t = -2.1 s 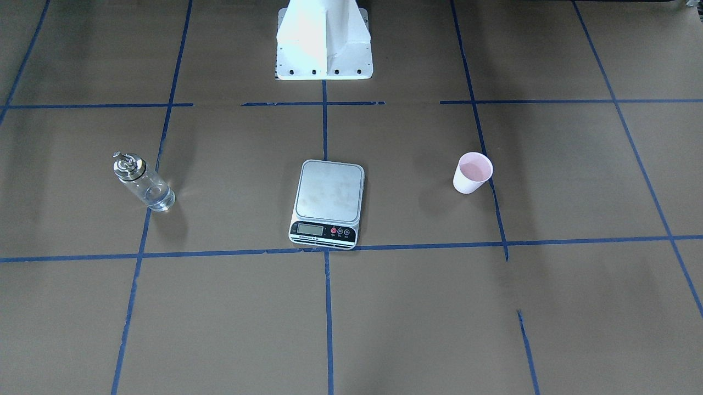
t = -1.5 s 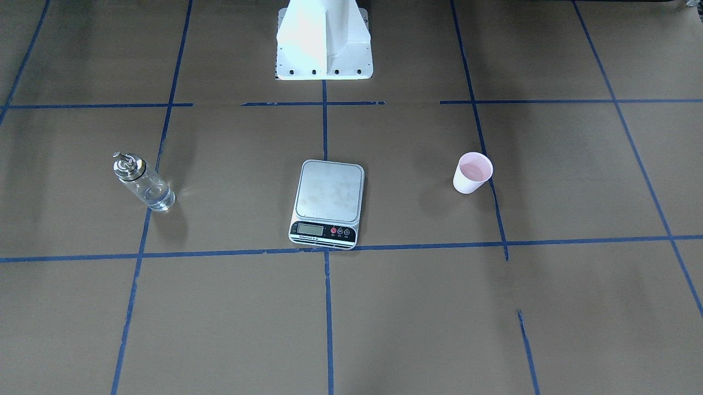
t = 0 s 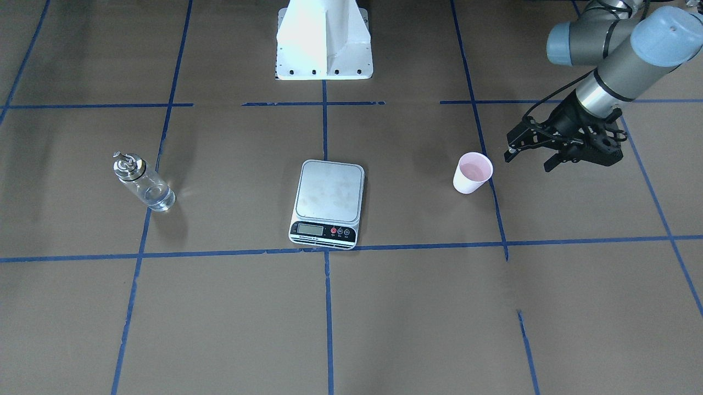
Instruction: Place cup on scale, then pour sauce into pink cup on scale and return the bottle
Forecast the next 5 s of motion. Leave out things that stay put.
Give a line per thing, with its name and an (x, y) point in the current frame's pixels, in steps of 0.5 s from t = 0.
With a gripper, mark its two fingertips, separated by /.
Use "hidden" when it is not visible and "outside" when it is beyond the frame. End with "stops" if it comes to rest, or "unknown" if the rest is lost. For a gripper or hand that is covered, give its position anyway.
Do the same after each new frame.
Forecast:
pink cup: (472, 173) (472, 173) (472, 173) (472, 173) (472, 173) (467, 172) (448, 170) (411, 172) (343, 182) (323, 186) (323, 186)
robot's left gripper: (542, 169)/(505, 159) (513, 168)/(477, 162) (509, 170)/(475, 164) (505, 172)/(475, 167) (502, 174)/(474, 170) (491, 176)/(480, 174) (481, 170)/(480, 170) (420, 165)/(418, 165) (349, 181)/(348, 181) (337, 184)/(335, 184) (341, 184)/(340, 184)

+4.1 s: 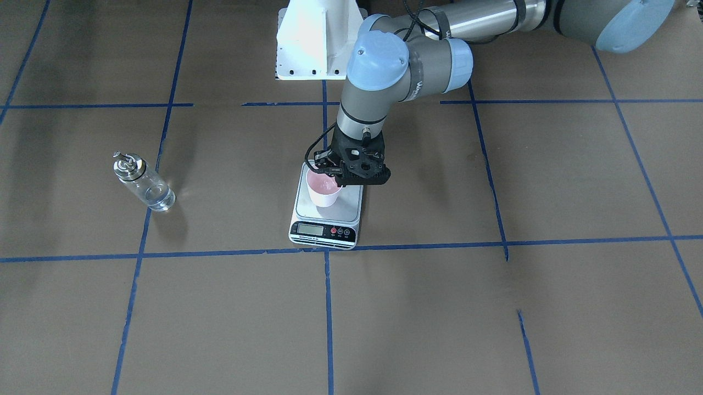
robot's left gripper: (341, 184)/(339, 184) (338, 184)/(336, 184) (343, 184)/(342, 184) (345, 181)/(343, 181) (349, 171)/(333, 171) (380, 151)/(360, 149) (397, 156)/(377, 154) (398, 157)/(378, 155) (400, 157)/(380, 155) (407, 160)/(387, 158) (457, 174)/(434, 170)
robot's right gripper: outside outside outside outside outside (15, 199)/outside (81, 171)/(43, 191) (114, 132)/(78, 153) (159, 141)/(121, 156) (167, 149)/(128, 157) (163, 158)/(122, 163)

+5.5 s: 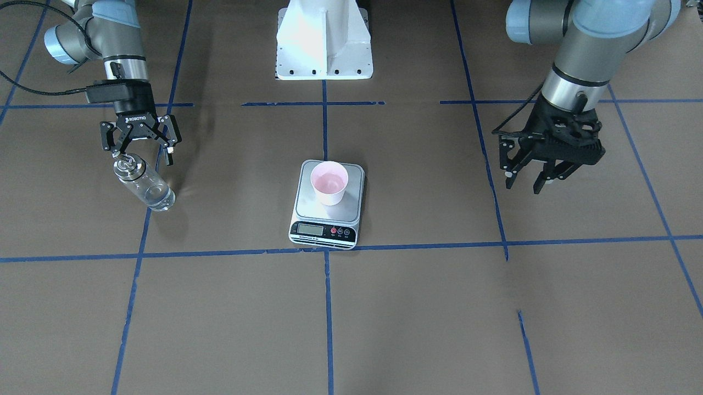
clear glass bottle with metal spout: (145, 183) (145, 183) (145, 183) (145, 183) (145, 183) (145, 183) (145, 183) (145, 183) (146, 182) (147, 179) (169, 177)
robot's left gripper: (533, 191)/(508, 186) (555, 194)/(529, 189) stops
robot's right gripper: (168, 166)/(128, 171) (171, 173)/(130, 177) (174, 177)/(134, 181) (172, 180)/(131, 184) (173, 186)/(133, 189) (173, 193)/(132, 195) (175, 196)/(135, 198) (175, 199)/(134, 201) (171, 201)/(133, 202) (166, 203)/(137, 205) (194, 196)/(164, 200)

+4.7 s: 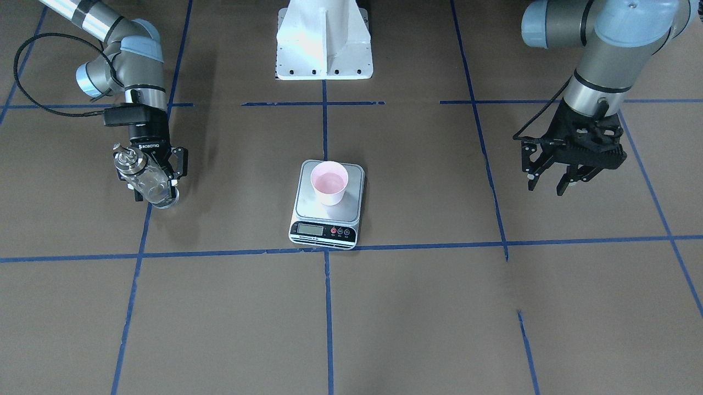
clear glass bottle with metal spout: (147, 178) (183, 177) (219, 177) (246, 177) (262, 177) (255, 180) stops
robot's left gripper: (558, 192)/(531, 188) (562, 193)/(536, 188) (564, 193)/(537, 189) (565, 193)/(538, 188) (570, 192)/(543, 187) stops
robot's right gripper: (171, 199)/(142, 202) (213, 198)/(182, 201) (250, 201)/(219, 203) (262, 201)/(231, 202) (271, 201)/(241, 201) (256, 206)/(228, 203) (245, 206)/(220, 201) (244, 202)/(222, 196) (243, 201)/(224, 195) stops

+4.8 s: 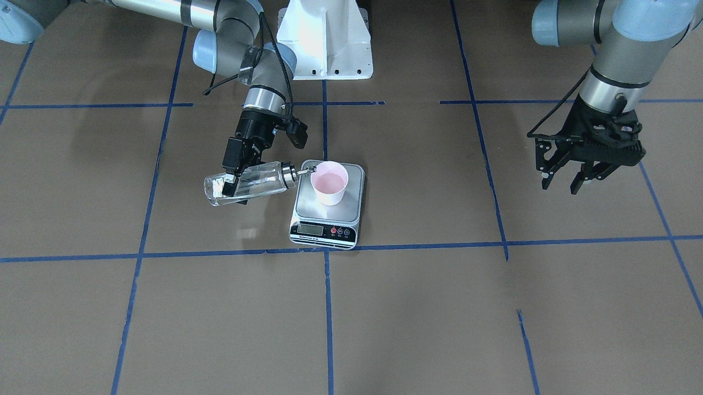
clear glass bottle with metal spout: (253, 182) (253, 183) (253, 184) (252, 185) (250, 185) (248, 181) (247, 177) (245, 175) (244, 173) stops
robot's right gripper: (240, 204)/(228, 197) (239, 204)/(230, 197) (238, 205)/(232, 197) (233, 206)/(231, 199) (230, 206)/(231, 199) (226, 200)/(229, 192) (224, 197)/(230, 190) (223, 195)/(229, 187) (220, 193)/(226, 184) (219, 192)/(225, 184) (219, 194)/(218, 186)

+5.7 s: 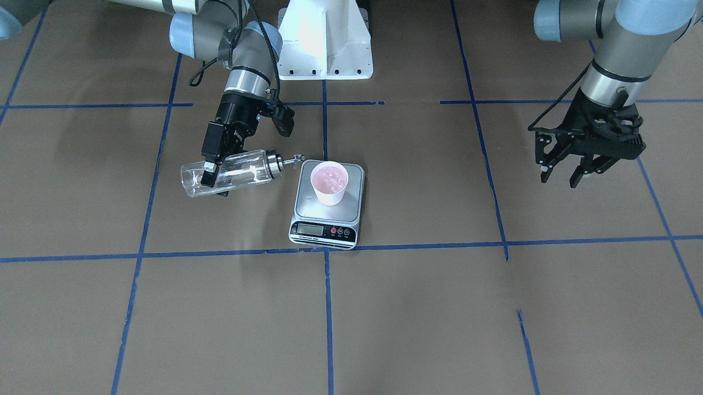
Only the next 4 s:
clear glass bottle with metal spout: (234, 172) (224, 169) (213, 165) (184, 165) (149, 165) (146, 170) (148, 175) (148, 179) (144, 180)
robot's right gripper: (220, 195)/(208, 187) (234, 191)/(211, 185) (225, 191)/(194, 188) (192, 188)/(159, 189) (168, 188)/(137, 190) (167, 200)/(138, 200) (172, 201)/(143, 202) (169, 202)/(140, 203) (164, 203)/(136, 203)

